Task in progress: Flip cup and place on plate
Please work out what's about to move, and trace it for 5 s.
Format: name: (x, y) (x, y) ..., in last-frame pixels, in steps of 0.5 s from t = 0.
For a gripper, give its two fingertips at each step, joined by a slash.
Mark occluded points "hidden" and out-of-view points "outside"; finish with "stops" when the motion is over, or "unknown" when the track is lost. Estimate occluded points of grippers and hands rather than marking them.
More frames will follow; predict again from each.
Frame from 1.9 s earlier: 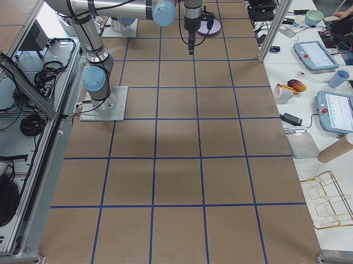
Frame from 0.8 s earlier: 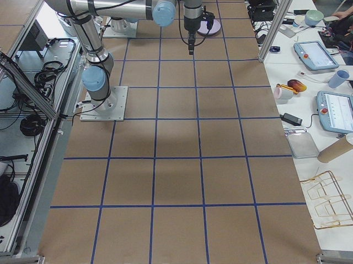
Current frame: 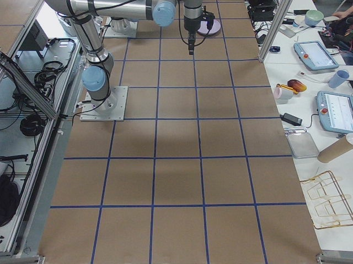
robot's left gripper: outside outside outside (181, 0)/outside (181, 2)/outside (182, 3)/outside (183, 5)/outside (184, 6)/outside (185, 8)/(184, 1) stops

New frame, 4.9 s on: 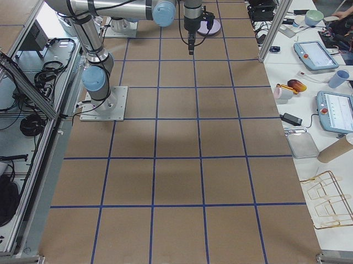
robot's left gripper: (185, 8)/(185, 2) (185, 6)/(185, 5) (185, 6)/(185, 5) (186, 5)/(186, 4) (187, 3)/(187, 3) (187, 3)/(187, 2) (189, 1)/(189, 0) outside outside outside (197, 0)/(197, 1)

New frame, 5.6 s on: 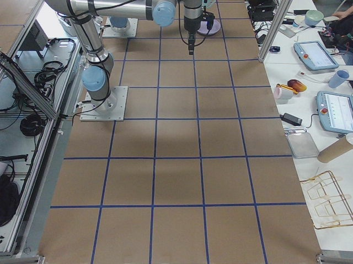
light blue cup: (210, 2) (212, 6) (213, 9) (213, 12) (212, 14) (209, 19) (205, 24) stops
robot's left gripper: (202, 5)/(201, 5) (204, 12)/(204, 13) (204, 18)/(204, 18) (203, 20)/(203, 21) (203, 22)/(203, 23) (203, 24)/(202, 25) (202, 25)/(202, 26) (202, 26)/(201, 27) (202, 22)/(199, 28) (201, 21)/(198, 28) (201, 19)/(199, 25)

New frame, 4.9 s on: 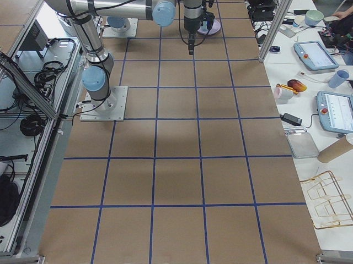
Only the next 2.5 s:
robot's left gripper: (201, 19)/(199, 26) (202, 14)/(200, 21) (201, 7)/(200, 13) outside/(197, 4) outside outside

